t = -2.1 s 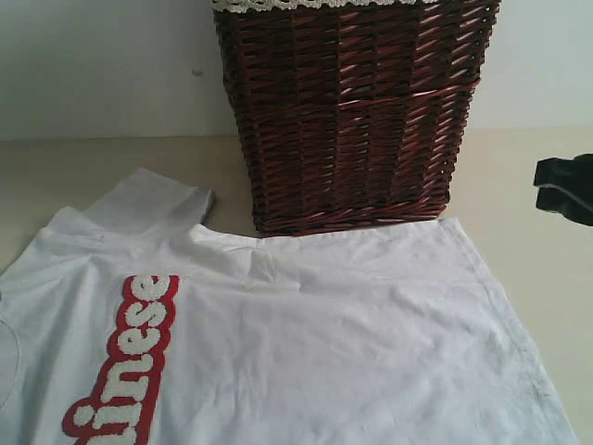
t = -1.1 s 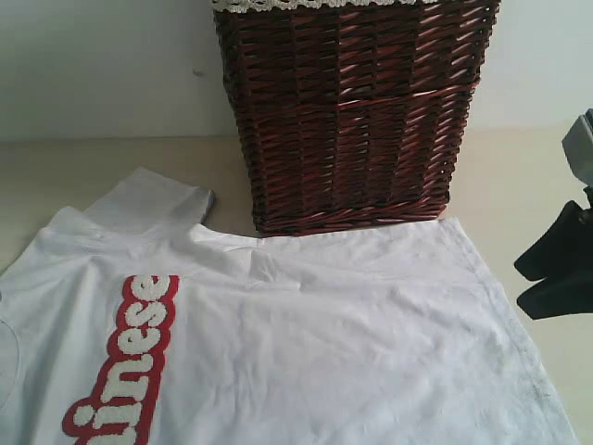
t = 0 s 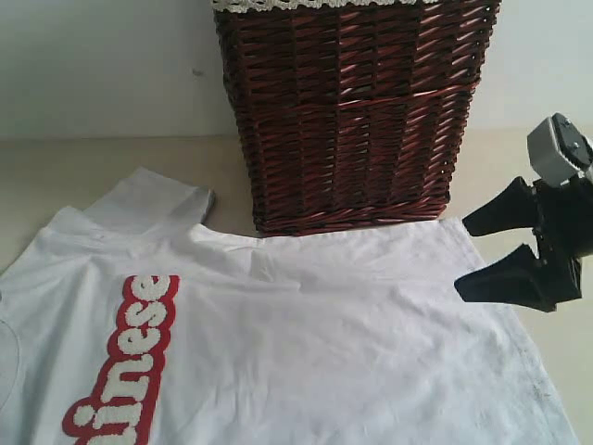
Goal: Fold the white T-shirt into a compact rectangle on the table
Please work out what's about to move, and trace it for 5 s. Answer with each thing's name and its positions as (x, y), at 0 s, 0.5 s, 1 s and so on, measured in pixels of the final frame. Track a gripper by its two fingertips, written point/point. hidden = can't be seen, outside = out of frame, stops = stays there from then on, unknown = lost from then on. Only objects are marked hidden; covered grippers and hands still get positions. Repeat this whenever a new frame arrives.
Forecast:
robot's left gripper: (4, 346)/outside (4, 346)/outside (4, 346)/outside (4, 346)/outside (4, 346)/outside (5, 346)/outside (5, 346)/outside (5, 346)/outside (5, 346)/outside (5, 346)/outside outside
robot's right gripper: (457, 272)/(461, 214) (579, 357)/(520, 278) (581, 370)/(517, 291) (533, 360)/(493, 287) (520, 340)/(481, 264) (539, 395)/(494, 313) (526, 380)/(522, 373) stops

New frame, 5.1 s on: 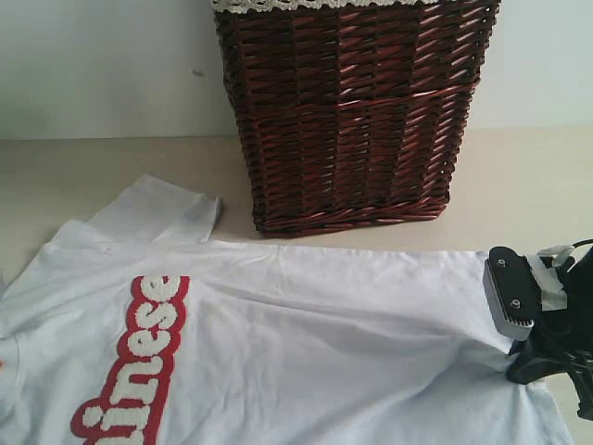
white T-shirt with red lettering: (268, 341) (268, 342) (268, 342) (268, 342) (269, 341) (274, 338) (283, 315) (279, 209) (280, 173) (282, 279) (271, 365)
robot's right gripper: (525, 377)/(523, 372) (525, 377)/(523, 372) (525, 377)/(523, 372) (525, 377)/(523, 372) (522, 376)/(520, 371) (519, 372)/(518, 367) (546, 288)/(546, 284) outside outside outside outside

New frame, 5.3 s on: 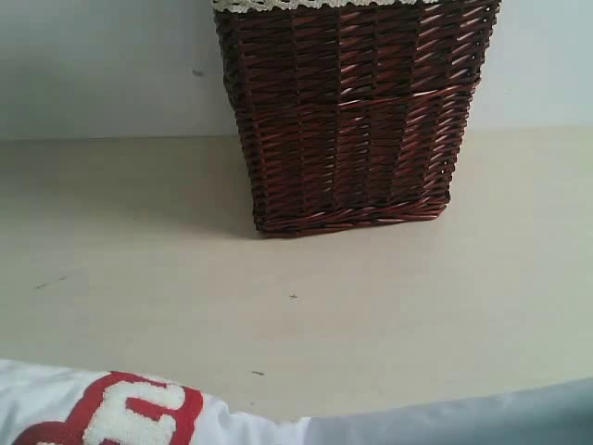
white T-shirt with red lettering: (264, 417) (393, 414) (436, 419) (423, 429) (316, 413) (300, 375) (291, 338) (285, 341) (279, 343) stops
robot's left gripper: outside outside outside outside outside outside (2, 267)/(9, 273) outside/(32, 255) outside outside outside

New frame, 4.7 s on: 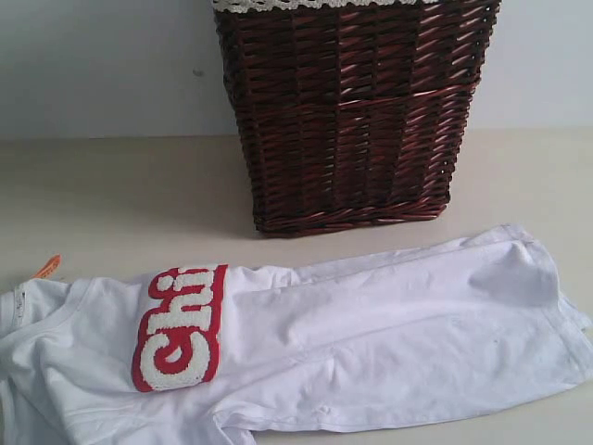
robot's right gripper: outside outside outside outside outside outside outside outside (585, 167)/(586, 167) (580, 312)/(580, 312) outside

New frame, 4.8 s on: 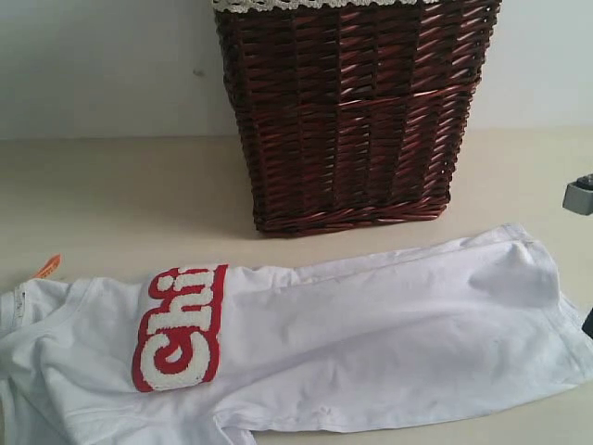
white T-shirt with red lettering: (278, 344) (278, 344) (278, 344) (278, 344) (278, 344) (278, 344) (264, 340) (259, 331) (259, 331) (264, 335) (280, 349)
robot's right gripper: outside outside (576, 323)/outside (564, 348)/(586, 344) (586, 334)/outside (581, 354)/outside (521, 284)/(522, 284) (517, 237)/(539, 235) (570, 289)/(587, 276) (563, 324)/(564, 323) outside

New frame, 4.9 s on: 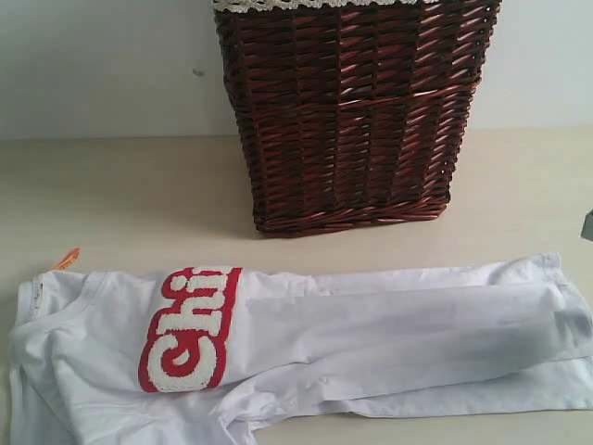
white T-shirt with red lettering: (280, 349) (280, 349) (280, 349) (280, 349) (300, 353) (320, 358) (328, 360) stops
robot's right gripper: outside (569, 316)/(559, 284) (570, 338)/(552, 300) (577, 329)/(575, 326) outside outside outside outside outside outside outside

